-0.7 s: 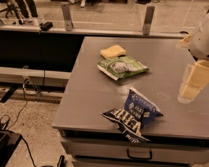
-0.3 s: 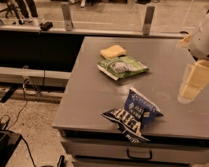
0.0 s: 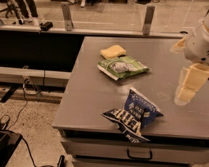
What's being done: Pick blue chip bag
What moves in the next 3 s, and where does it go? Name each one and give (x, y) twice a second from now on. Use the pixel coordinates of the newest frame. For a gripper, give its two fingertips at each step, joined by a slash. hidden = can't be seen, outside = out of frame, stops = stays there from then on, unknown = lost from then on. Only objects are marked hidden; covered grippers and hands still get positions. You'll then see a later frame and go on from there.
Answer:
blue chip bag: (134, 115) (134, 115) (134, 115) (134, 115) (132, 118) (129, 119) (125, 112)
robot gripper: (170, 50)/(179, 104) (154, 64)/(172, 118) (139, 77)/(167, 134) (128, 89)/(155, 139) (123, 103)/(144, 136) (121, 110)/(136, 128) (121, 101)/(133, 119)

